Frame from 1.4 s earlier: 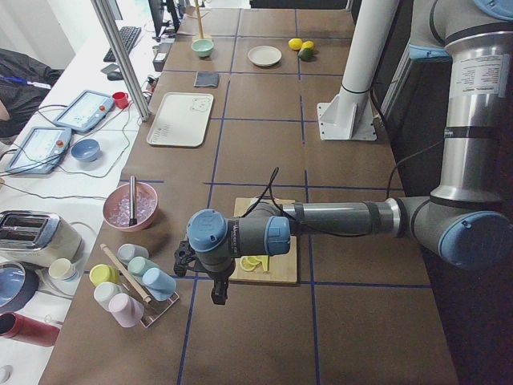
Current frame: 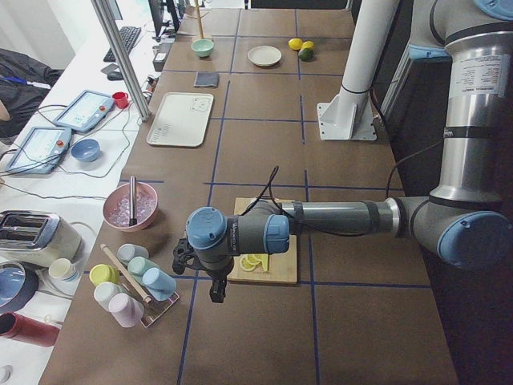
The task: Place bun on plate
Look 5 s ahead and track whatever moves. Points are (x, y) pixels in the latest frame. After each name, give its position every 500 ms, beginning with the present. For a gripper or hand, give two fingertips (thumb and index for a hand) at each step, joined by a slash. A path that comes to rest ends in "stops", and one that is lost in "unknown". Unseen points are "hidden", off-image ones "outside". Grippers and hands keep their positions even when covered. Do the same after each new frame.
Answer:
round cream plate: (265, 56) (265, 56) (265, 56) (265, 56) (265, 56) (265, 56) (265, 56) (265, 55) (263, 52) (260, 57) (253, 82)
robot's right gripper: (246, 9)/(246, 3) (246, 18)/(247, 12) (250, 33)/(252, 27) (258, 43)/(259, 36) (263, 48)/(263, 41) (264, 50)/(264, 43) (265, 51)/(265, 45) (266, 49)/(266, 48) (264, 41)/(264, 40) (253, 42)/(254, 42) (255, 75)/(255, 74)

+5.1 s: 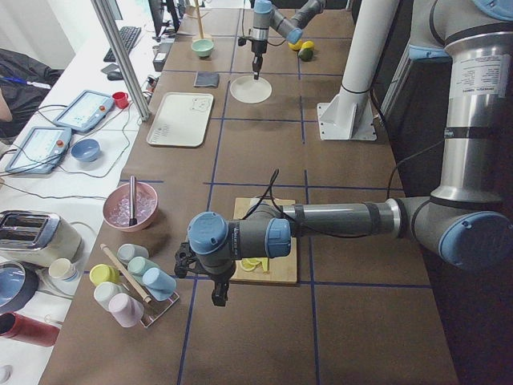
round cream plate: (251, 89) (253, 100) (255, 111) (256, 116) stops
robot's left gripper: (225, 299)/(230, 268) (225, 300)/(230, 269) (225, 299)/(230, 268) (220, 295)/(226, 265) (215, 257)/(222, 230) (241, 215)/(244, 192) (257, 210)/(258, 190) (255, 212)/(256, 194) (255, 213)/(256, 195) (257, 214)/(259, 196) (259, 213)/(260, 198)
robot's right gripper: (257, 84)/(257, 83) (261, 101)/(261, 100) (261, 102)/(262, 102) (258, 99)/(262, 93) (252, 77)/(255, 69) (243, 55)/(244, 47) (240, 41)/(240, 33) (242, 31)/(240, 23) (244, 29)/(242, 20) stops

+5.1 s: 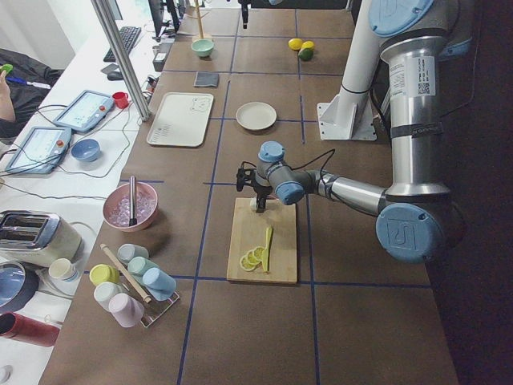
small white bun: (258, 205) (257, 197) (256, 190) (255, 177) (256, 149) (257, 120) stops
bystander's hand: (6, 73)/(4, 69) (8, 73)/(5, 69) (10, 74)/(6, 68) (12, 74)/(8, 68) (13, 74)/(9, 68) (14, 74)/(11, 68) (15, 74)/(12, 68) (15, 74)/(12, 68) (16, 75)/(13, 69) stops
robot's left gripper: (259, 213)/(259, 199) (259, 210)/(259, 202) (259, 202)/(260, 196) (249, 164)/(249, 158) (253, 129)/(253, 124) (258, 117)/(257, 112) (258, 118)/(257, 114) (258, 120)/(257, 113) (255, 116)/(254, 104) (242, 127)/(243, 115) (216, 162)/(223, 146)
robot's right gripper: (245, 29)/(244, 20) (245, 29)/(244, 20) (244, 27)/(243, 19) (247, 23)/(246, 15) (252, 16)/(250, 9) (253, 14)/(252, 6) (253, 14)/(252, 6) (253, 14)/(252, 6) (253, 13)/(252, 6) (254, 7)/(252, 1) (257, 3)/outside

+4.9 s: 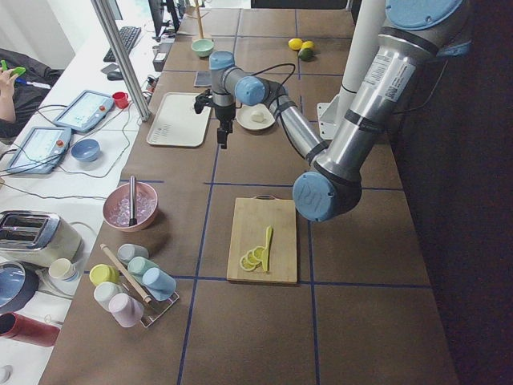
robot's left gripper: (224, 150)/(229, 135) (202, 205)/(212, 185) (194, 266)/(205, 238) (219, 304)/(226, 272) (228, 302)/(232, 270) stops

